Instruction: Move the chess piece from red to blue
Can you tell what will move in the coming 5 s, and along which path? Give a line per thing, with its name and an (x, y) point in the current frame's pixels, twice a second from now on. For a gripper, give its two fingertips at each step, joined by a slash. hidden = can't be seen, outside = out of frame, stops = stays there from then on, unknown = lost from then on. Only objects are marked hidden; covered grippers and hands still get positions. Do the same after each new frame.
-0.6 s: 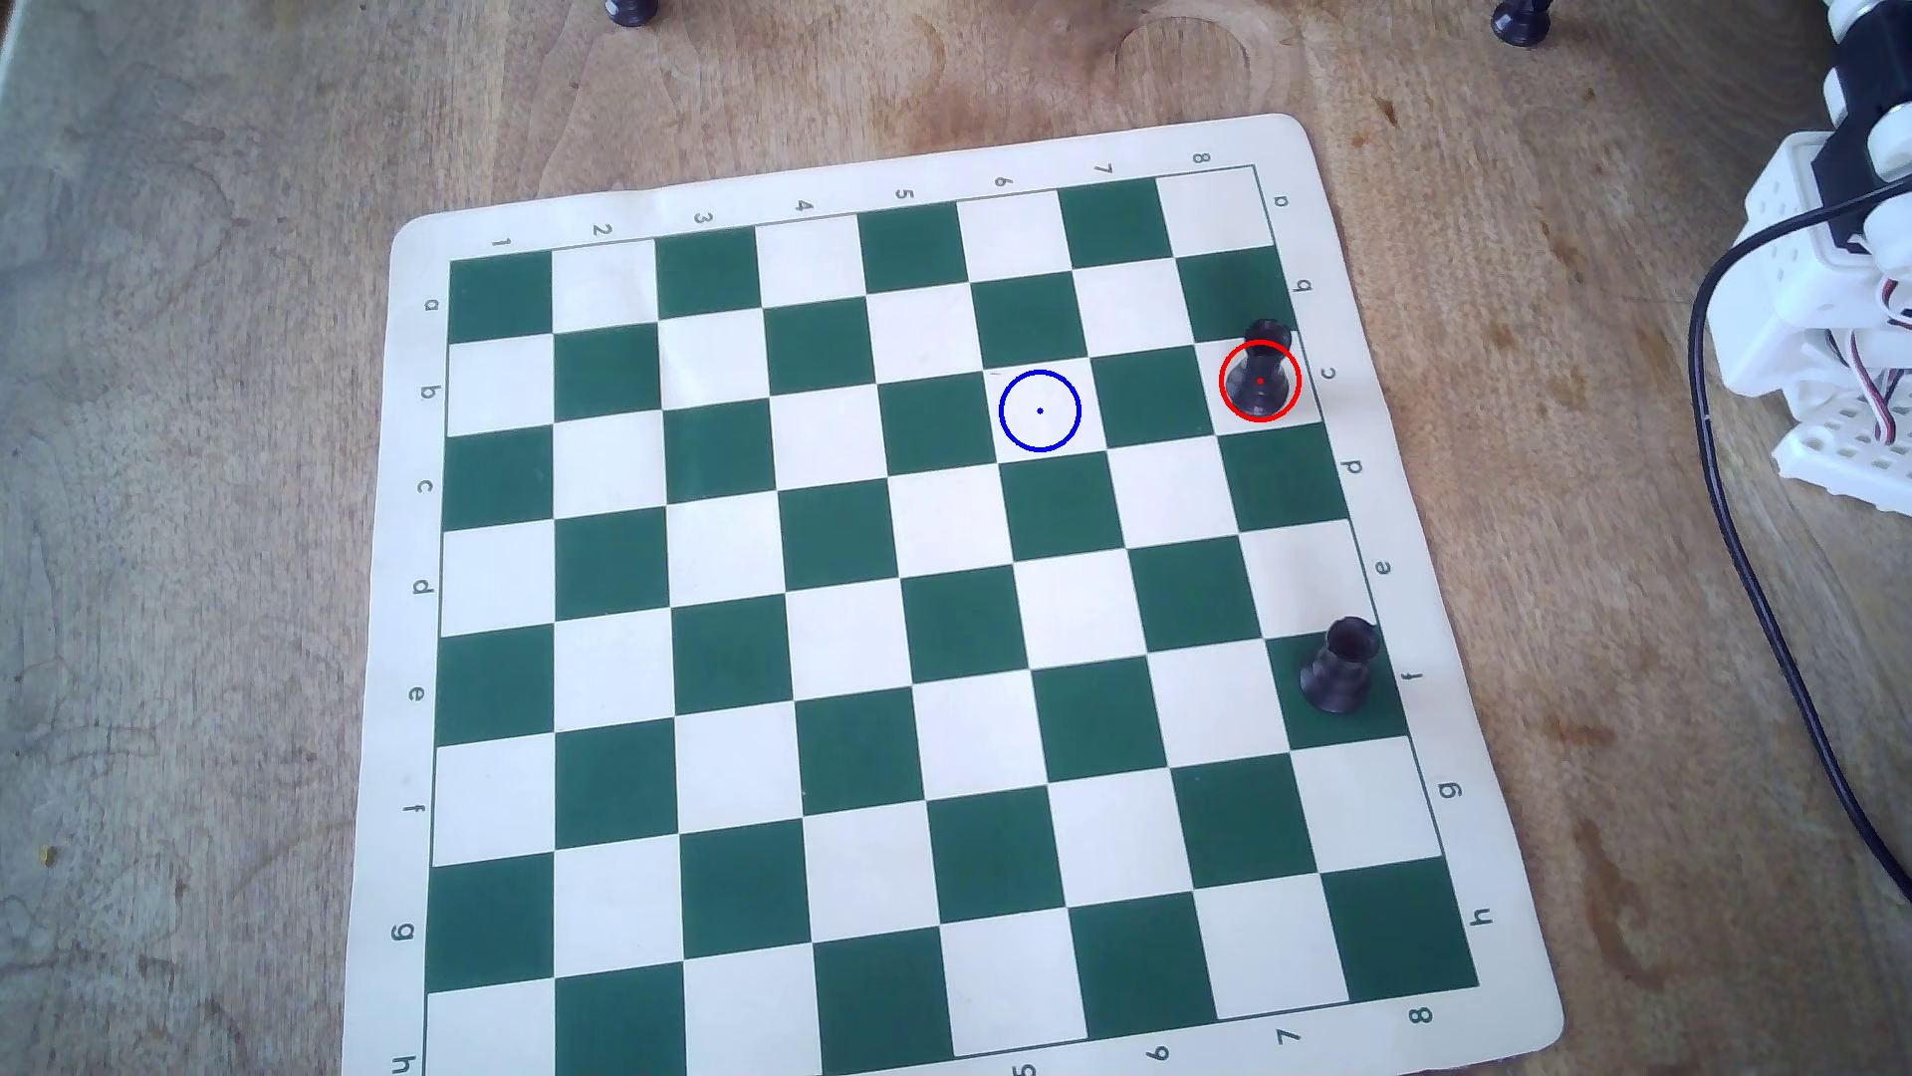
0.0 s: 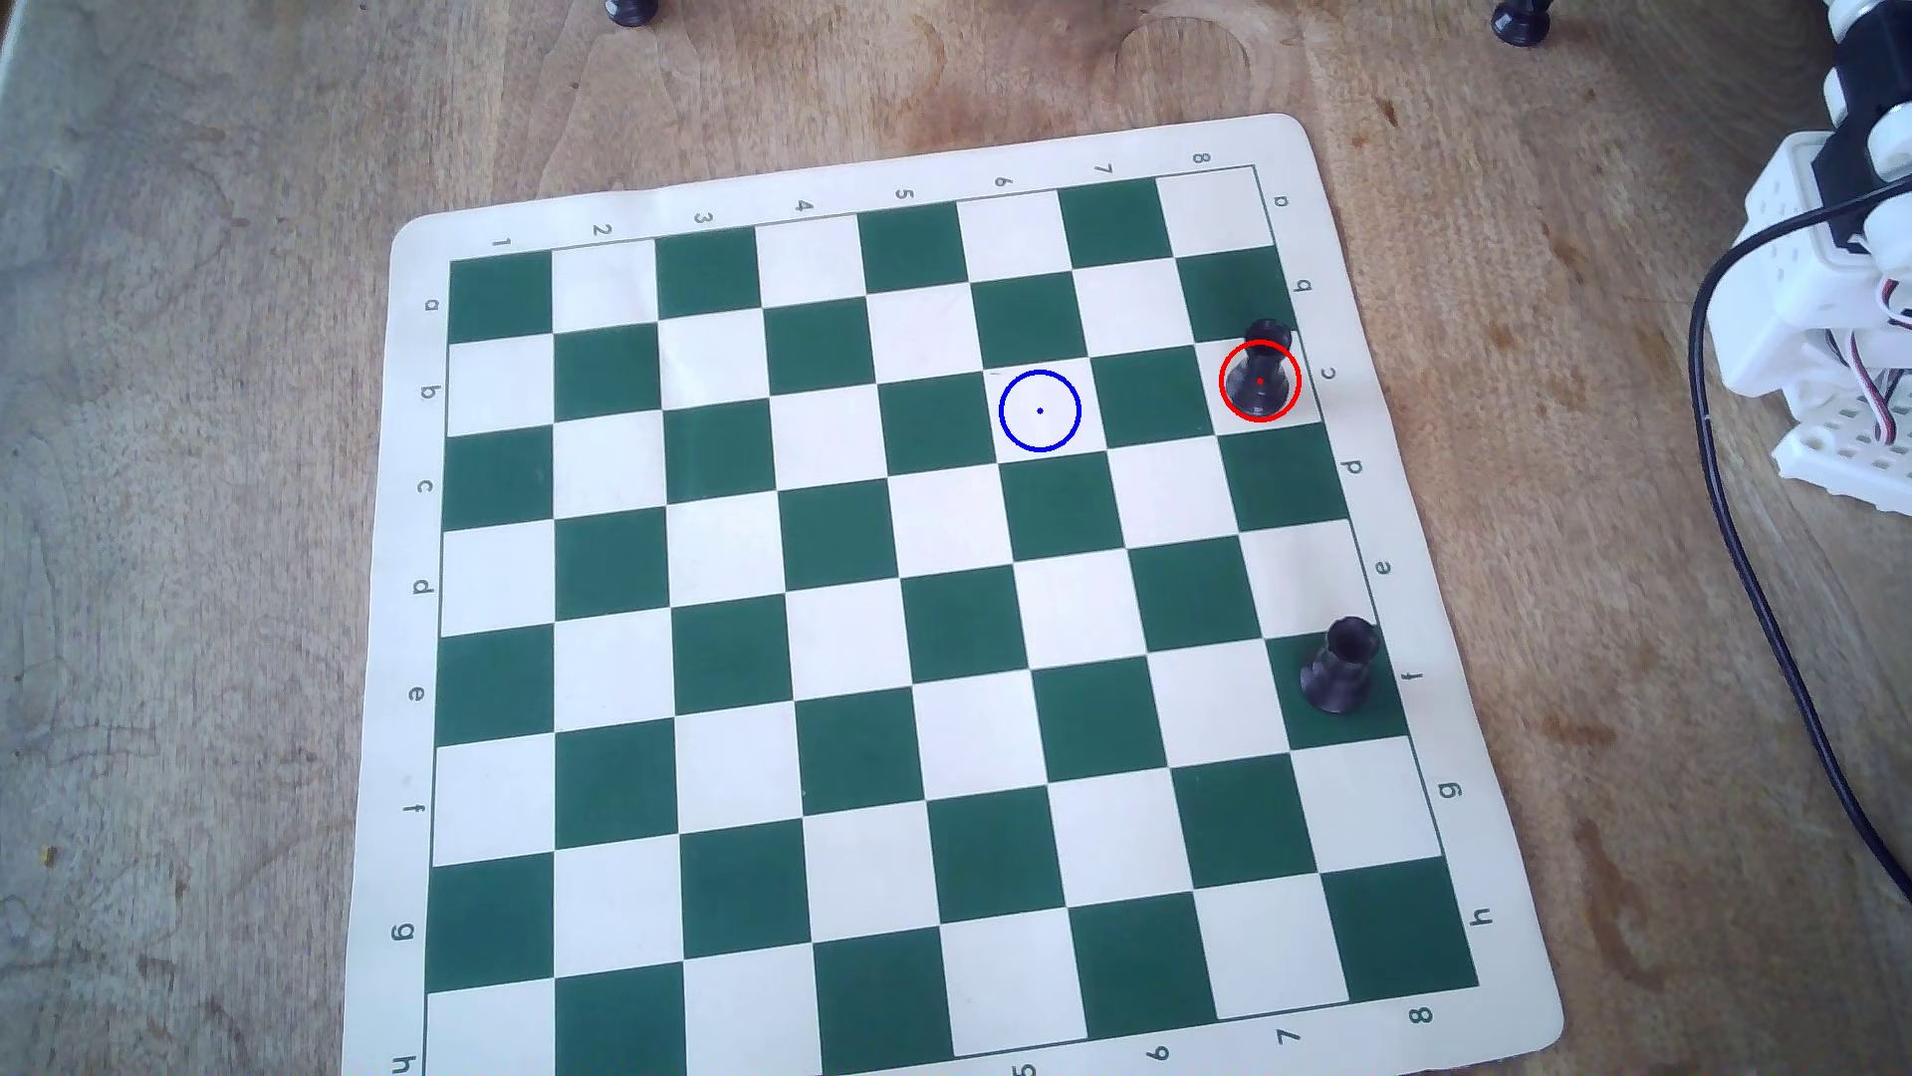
gripper: outside outside outside outside outside/(1290, 21) (1464, 122)/(1448, 249) (1375, 239)/(1357, 339) (1262, 301)/(1241, 378) (1244, 342)/(1229, 409) (1224, 344)/(1211, 397) (1236, 346)/(1230, 370)

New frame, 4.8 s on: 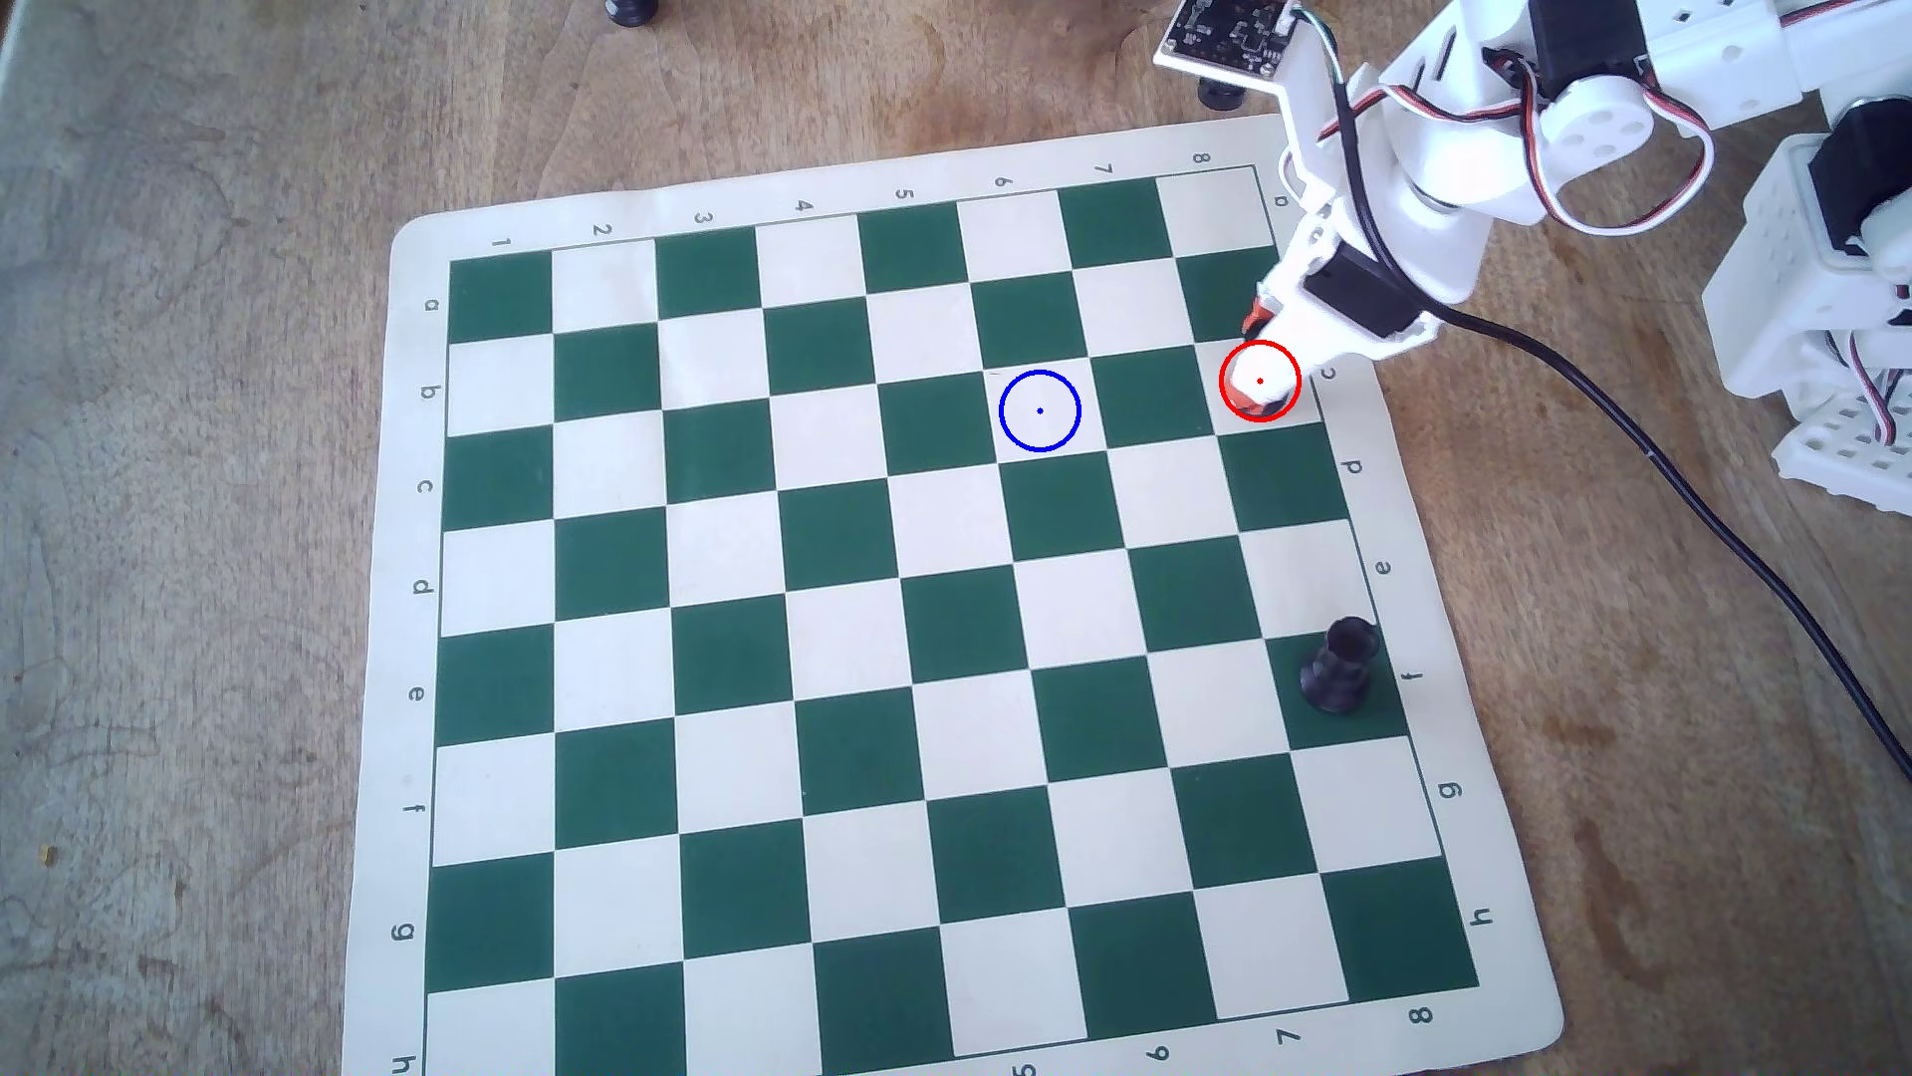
black chess rook: (1264, 365) (1289, 304) (1314, 243) (1233, 264) (1082, 340) (1043, 389) stops
gripper: (1228, 348)/(1220, 384) (1235, 343)/(1232, 357) (1294, 257)/(1291, 271) (1160, 191)/(1156, 206) (1045, 342)/(1042, 357) (1019, 378)/(1016, 392) (1019, 367)/(1015, 381) (1025, 370)/(994, 484) (1178, 323)/(1163, 440) (1402, 257)/(1408, 285) outside

